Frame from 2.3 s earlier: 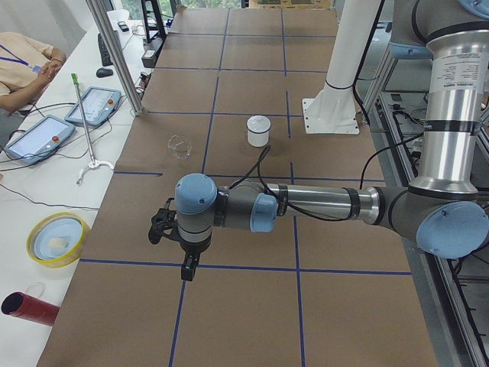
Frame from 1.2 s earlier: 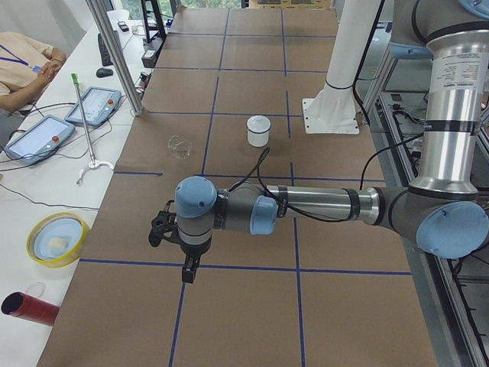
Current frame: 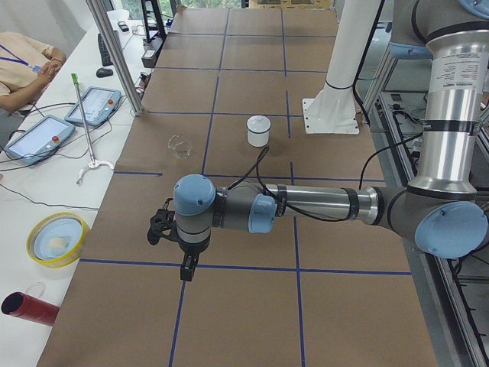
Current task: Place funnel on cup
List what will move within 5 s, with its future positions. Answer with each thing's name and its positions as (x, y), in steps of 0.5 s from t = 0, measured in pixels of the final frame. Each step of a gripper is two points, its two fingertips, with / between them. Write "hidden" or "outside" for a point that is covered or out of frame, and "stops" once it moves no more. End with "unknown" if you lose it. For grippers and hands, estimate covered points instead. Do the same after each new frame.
robot's left gripper: (190, 275)/(199, 246) (188, 251)/(197, 225) (192, 218)/(199, 195) (204, 177)/(207, 157) (232, 143)/(230, 126) (256, 124)/(252, 110) (265, 125)/(260, 113) (262, 126)/(258, 114) (261, 124)/(258, 116) (260, 121)/(258, 117) (254, 110)/(251, 105)

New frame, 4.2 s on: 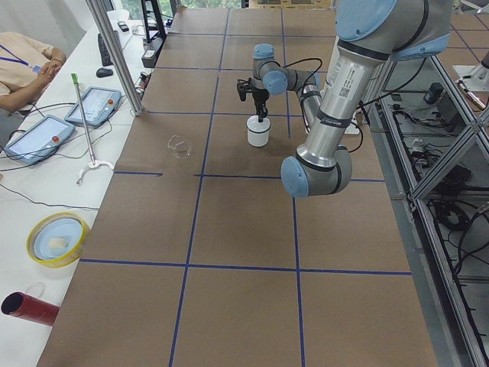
white round lid: (258, 123) (255, 123) (252, 124) (250, 130) (249, 147) (248, 164) stops
robot's left gripper: (260, 123)/(259, 118) (257, 116)/(255, 111) (253, 112)/(251, 107) (254, 136)/(253, 131) (250, 157)/(249, 152) (251, 163)/(249, 157) (251, 163)/(248, 152) (232, 151)/(228, 135) (211, 143)/(201, 128) (192, 144)/(178, 129) (179, 146)/(165, 132)

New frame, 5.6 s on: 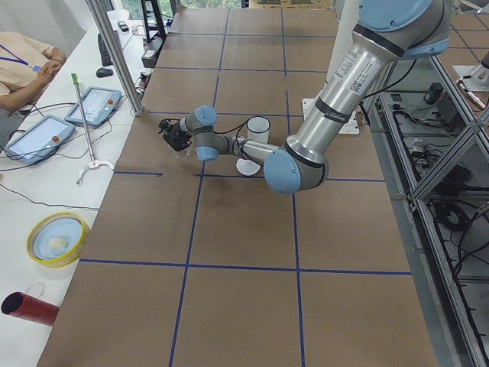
clear glass funnel: (180, 146) (180, 132) (181, 119) (183, 107) (210, 110) (236, 113) (258, 117) (258, 120) (258, 123) stops
robot's left gripper: (173, 146)/(162, 134) (167, 141)/(166, 139) (162, 119)/(161, 118) (184, 92)/(183, 92) (220, 98)/(219, 98) (239, 110)/(239, 110) (249, 112)/(248, 112) (249, 117)/(249, 117) (251, 120)/(251, 120) (252, 119)/(251, 119) (254, 119)/(246, 115)

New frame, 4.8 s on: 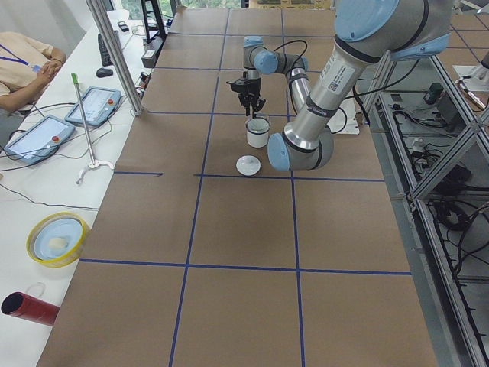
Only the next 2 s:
robot's left gripper: (253, 119)/(249, 118) (248, 115)/(236, 108) (220, 119)/(213, 106) (198, 133)/(197, 118) (178, 178)/(184, 159)

